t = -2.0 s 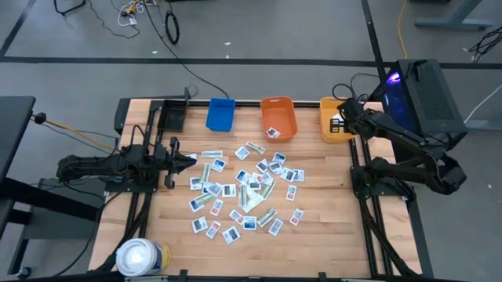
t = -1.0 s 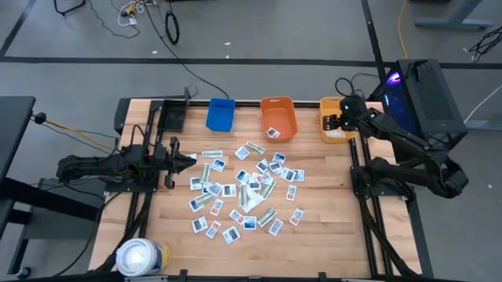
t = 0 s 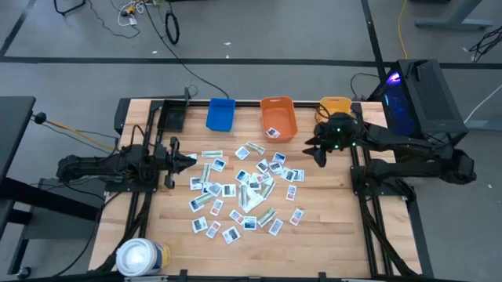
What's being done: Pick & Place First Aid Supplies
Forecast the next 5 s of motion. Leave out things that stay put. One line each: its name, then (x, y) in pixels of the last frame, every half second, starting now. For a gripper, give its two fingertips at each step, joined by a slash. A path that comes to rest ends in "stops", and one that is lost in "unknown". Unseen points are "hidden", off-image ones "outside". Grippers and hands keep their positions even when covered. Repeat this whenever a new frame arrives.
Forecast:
robot's right gripper: (302, 152)/(304, 145) (291, 182)/(288, 172) (294, 210)/(288, 200) (299, 227)/(290, 219) (299, 225)/(289, 216) (298, 227)/(288, 217) (299, 226)/(291, 217) (300, 224)/(293, 217) (299, 223)/(294, 218) (297, 223)/(293, 219) (295, 220)/(292, 217)

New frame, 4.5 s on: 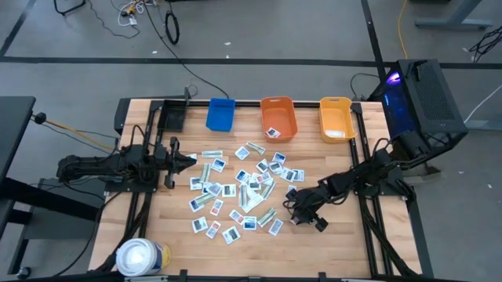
small red and white packet: (296, 217) (296, 215) (296, 213) (288, 205) (281, 197) (274, 190) (260, 166) (255, 128) (257, 114) (260, 107) (263, 103)
robot's left gripper: (197, 161)/(197, 163) (197, 161)/(197, 163) (197, 161)/(197, 163) (197, 161)/(197, 163) (197, 161)/(197, 163) (197, 161)/(197, 163) (197, 161)/(197, 163) (197, 161)/(197, 163) (197, 161)/(197, 163) (195, 159)/(195, 160) (187, 144)/(187, 146)
robot's right gripper: (297, 223)/(293, 219) (295, 220)/(292, 217) (294, 218)/(292, 215) (293, 214)/(291, 211) (283, 205)/(280, 201) (270, 192)/(268, 188) (256, 167)/(255, 162) (251, 127)/(251, 124) (259, 95)/(259, 93) stops

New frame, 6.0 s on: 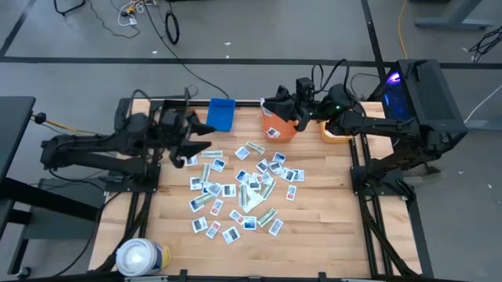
small red and white packet: (265, 107) (269, 114) (269, 114) (269, 116) (269, 117) (270, 119) (270, 120) (270, 120) (268, 123) stops
robot's left gripper: (218, 129)/(214, 143) (242, 119)/(236, 133) (266, 118)/(259, 131) (269, 117)/(262, 129) (270, 119)/(264, 130) (270, 120)/(264, 132) (270, 123)/(264, 134) (271, 122)/(266, 133) (272, 125)/(268, 133) (273, 127)/(271, 130) (272, 126)/(272, 126)
robot's right gripper: (264, 104)/(262, 101) (269, 111)/(266, 108) (269, 113)/(266, 109) (270, 116)/(267, 112) (270, 116)/(267, 112) (270, 118)/(267, 115) (270, 119)/(267, 115) (270, 120)/(267, 116) (268, 121)/(265, 118) stops

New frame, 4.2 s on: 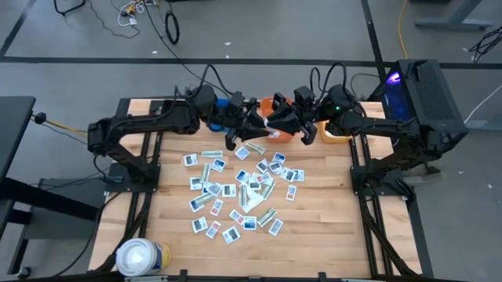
small red and white packet: (267, 124) (267, 124) (267, 124) (265, 115) (261, 104) (255, 95) (239, 92) (224, 98) (221, 109) (222, 115) (223, 122)
robot's left gripper: (273, 127)/(270, 133) (272, 126)/(272, 128) (272, 126)/(272, 126) (272, 120)/(272, 120) (266, 103)/(266, 103) (256, 98)/(256, 98) (235, 97)/(235, 97) (220, 103)/(220, 103) (220, 109)/(220, 109) (221, 118)/(221, 118) (219, 117)/(225, 119)
robot's right gripper: (268, 123)/(265, 120) (268, 123)/(265, 120) (268, 124)/(265, 120) (278, 119)/(267, 108) (283, 112)/(272, 100) (278, 113)/(268, 102) (275, 114)/(267, 104) (271, 116)/(264, 105) (265, 118)/(262, 110) stops

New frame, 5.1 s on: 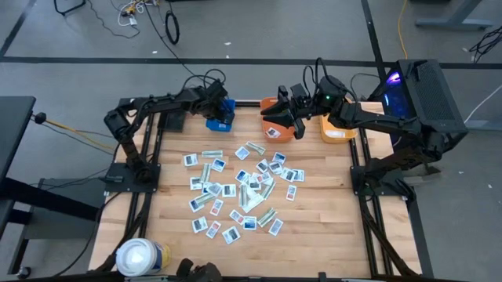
robot's left gripper: (219, 117)/(226, 119) (224, 107)/(230, 111) (226, 112)/(230, 118) (231, 131)/(233, 138) (224, 133)/(225, 141) (226, 132)/(226, 140) (226, 129)/(227, 137) (226, 128)/(227, 137) (226, 126)/(227, 134) (226, 124)/(227, 132) (226, 120)/(228, 128)
robot's right gripper: (264, 117)/(262, 113) (263, 122)/(261, 117) (266, 134)/(264, 125) (292, 148)/(292, 140) (307, 169)/(306, 160) (299, 185)/(297, 175) (298, 191)/(297, 180) (295, 190)/(295, 180) (292, 191)/(293, 183) (293, 192)/(294, 183) (297, 192)/(297, 185)

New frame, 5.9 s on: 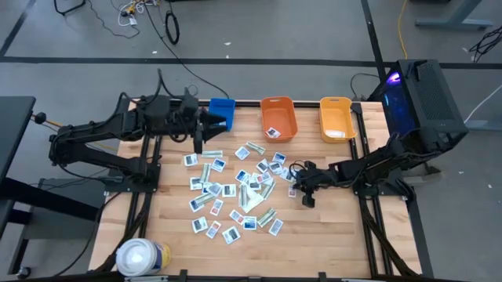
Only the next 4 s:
small red and white packet: (292, 191) (283, 188) (270, 172) (263, 146) (258, 119) (255, 104) (254, 108) (252, 111) (251, 113)
robot's left gripper: (227, 118)/(229, 126) (227, 118)/(229, 126) (227, 118)/(229, 126) (227, 116)/(229, 124) (229, 109)/(232, 117) (242, 117)/(245, 124) (241, 107)/(248, 119) (247, 110)/(251, 121) (250, 114)/(254, 123)
robot's right gripper: (293, 188)/(293, 188) (285, 186)/(285, 186) (275, 166)/(275, 166) (263, 142)/(263, 141) (262, 105)/(262, 105) (259, 104)/(260, 104) (259, 105)/(259, 105) (257, 110)/(257, 110) (257, 111)/(257, 111)

